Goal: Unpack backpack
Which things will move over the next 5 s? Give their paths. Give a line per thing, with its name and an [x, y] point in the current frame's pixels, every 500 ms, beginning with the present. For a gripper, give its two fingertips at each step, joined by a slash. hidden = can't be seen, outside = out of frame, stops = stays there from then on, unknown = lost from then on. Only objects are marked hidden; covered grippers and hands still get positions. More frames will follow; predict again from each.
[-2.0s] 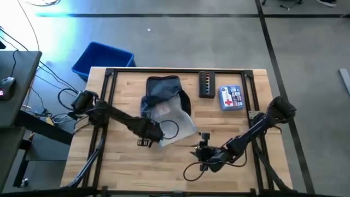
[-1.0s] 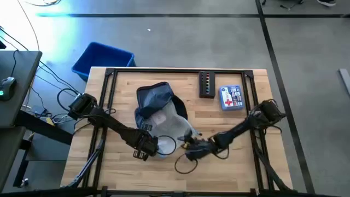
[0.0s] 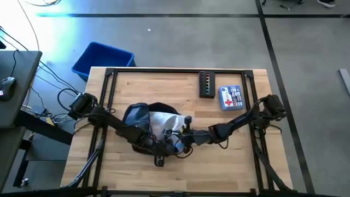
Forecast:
dark blue backpack: [150, 128] [143, 134] [143, 134] [143, 134] [142, 133] [142, 133] [143, 132] [145, 137] [144, 146] [138, 146] [134, 146]
translucent plastic pouch: [166, 131] [159, 136] [159, 136] [159, 136] [160, 135] [160, 135] [161, 134] [163, 146] [156, 162] stops
left gripper: [169, 142]/[167, 140] [166, 144]/[164, 142] [167, 143]/[161, 140] [167, 142]/[159, 138] [168, 141]/[158, 137] [167, 141]/[156, 136] [160, 142]/[149, 137] [146, 144]/[137, 142] [140, 146]/[135, 145] [136, 147]/[132, 145] [133, 150]/[130, 149]
right gripper: [167, 141]/[167, 132] [166, 140]/[167, 135] [167, 140]/[167, 136] [168, 140]/[168, 136] [169, 140]/[169, 137] [171, 140]/[171, 138] [175, 139]/[175, 136] [169, 152]/[168, 149] [158, 169]/[156, 166] [154, 168]/[152, 164] [152, 144]/[152, 137]

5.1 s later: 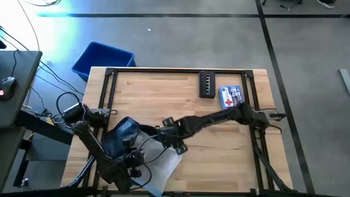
dark blue backpack: [133, 147] [133, 147] [134, 146] [141, 144] [151, 142] [162, 139] [169, 138] [172, 137] [175, 137] [182, 137] [183, 137]
translucent plastic pouch: [154, 163] [154, 163] [154, 162] [158, 162] [164, 161] [170, 160] [172, 157] [172, 152] [172, 147] [174, 154] [176, 156]
left gripper: [132, 150]/[129, 149] [131, 151]/[128, 150] [132, 151]/[129, 150] [142, 151]/[139, 149] [157, 152]/[155, 148] [172, 153]/[170, 147] [178, 151]/[177, 144] [178, 148]/[178, 141] [178, 144]/[179, 138] [176, 149]/[179, 141] [180, 162]/[184, 152]
right gripper: [151, 138]/[153, 130] [150, 137]/[152, 130] [153, 135]/[155, 131] [161, 136]/[162, 133] [171, 138]/[171, 136] [180, 141]/[181, 138] [186, 147]/[186, 144] [188, 155]/[188, 152] [190, 163]/[190, 160] [193, 164]/[192, 161] [193, 164]/[192, 161]

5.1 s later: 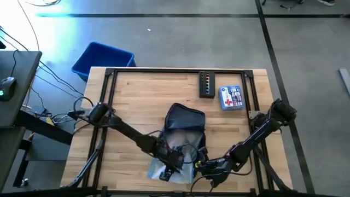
dark blue backpack: [183, 137] [211, 141] [213, 145] [216, 150] [212, 146] [204, 140] [192, 135] [190, 133] [190, 134] [192, 134] [193, 133]
translucent plastic pouch: [176, 156] [205, 148] [204, 151] [203, 155] [200, 150] [195, 147] [185, 152] [182, 152] [181, 152] [184, 150] [186, 148]
left gripper: [182, 165]/[185, 155] [196, 153]/[197, 147] [194, 153]/[196, 147] [192, 153]/[194, 147] [191, 146]/[193, 141] [189, 144]/[191, 139] [187, 157]/[189, 152] [192, 161]/[192, 155] [191, 163]/[191, 156] [190, 164]/[187, 157] [189, 165]/[184, 157]
right gripper: [193, 164]/[192, 161] [196, 167]/[196, 164] [196, 169]/[195, 166] [196, 171]/[195, 169] [194, 168]/[193, 165] [194, 163]/[193, 161] stops

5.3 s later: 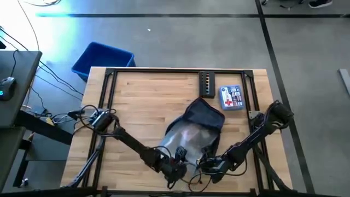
dark blue backpack: [194, 133] [203, 136] [211, 142] [214, 149] [213, 152] [205, 148] [195, 141] [197, 141] [198, 138] [199, 135] [206, 130]
translucent plastic pouch: [188, 147] [195, 143] [200, 145] [203, 149] [202, 152] [197, 153] [193, 150] [195, 148] [195, 146] [197, 142] [203, 136]
left gripper: [189, 165]/[182, 158] [193, 162]/[187, 154] [198, 159]/[197, 152] [200, 160]/[203, 153] [200, 163]/[202, 157] [198, 165]/[199, 159] [198, 165]/[196, 159] [198, 163]/[196, 157] [196, 162]/[193, 156] [194, 160]/[191, 155] [192, 156]/[187, 151]
right gripper: [196, 163]/[196, 160] [196, 163]/[196, 161] [197, 166]/[196, 163] [200, 169]/[200, 166] [204, 169]/[204, 166] [204, 166]/[204, 163] [204, 163]/[205, 161] [209, 163]/[210, 160] [203, 158]/[205, 156] [201, 153]/[203, 150] [211, 147]/[214, 145]

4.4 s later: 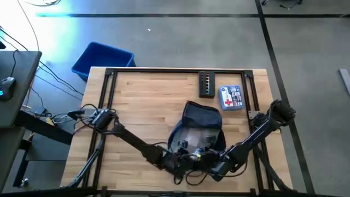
dark blue backpack: [198, 136] [204, 131] [210, 127] [216, 126] [225, 124] [226, 126] [226, 128] [226, 128] [223, 129] [217, 133] [213, 138]
translucent plastic pouch: [196, 143] [202, 137] [208, 132] [213, 131] [219, 130] [220, 132] [222, 134] [223, 134] [219, 135] [214, 140] [210, 146]
left gripper: [195, 161]/[191, 155] [192, 157]/[188, 151] [192, 152]/[187, 147] [200, 147]/[196, 141] [206, 146]/[203, 138] [205, 149]/[201, 141] [206, 149]/[202, 142] [207, 146]/[205, 139] [200, 147]/[195, 142] [191, 154]/[185, 149] [190, 156]/[185, 152]
right gripper: [199, 154]/[201, 152] [209, 148]/[212, 146] [217, 143]/[220, 142] [218, 144]/[221, 142] [221, 145]/[224, 144] [224, 148]/[227, 146] [226, 150]/[229, 148] [227, 150]/[230, 148] [227, 149]/[229, 147] [224, 150]/[227, 148] [219, 155]/[222, 153]

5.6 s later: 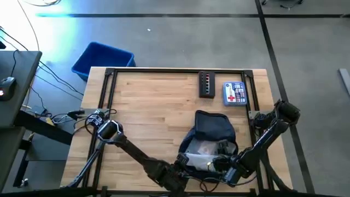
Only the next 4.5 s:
dark blue backpack: [209, 144] [208, 145] [208, 146] [206, 147] [204, 149] [206, 147] [206, 147] [204, 151] [203, 154] [202, 154]
translucent plastic pouch: [206, 154] [205, 153] [203, 153] [202, 154] [201, 156] [203, 154] [203, 153] [199, 157] [196, 158] [196, 158]
left gripper: [188, 158]/[184, 155] [187, 157]/[183, 155] [185, 157]/[182, 155] [183, 159]/[180, 157] [180, 163]/[177, 161] [181, 161]/[178, 160] [181, 161]/[178, 159] [177, 163]/[174, 161] stops
right gripper: [213, 160]/[215, 158] [216, 158]/[218, 156] [218, 155]/[220, 154] [220, 153]/[224, 152] [223, 152]/[229, 151] [207, 162]/[215, 161] [198, 159]/[207, 158] [194, 163]/[200, 159] [191, 162]/[195, 157] [189, 159]/[192, 153]

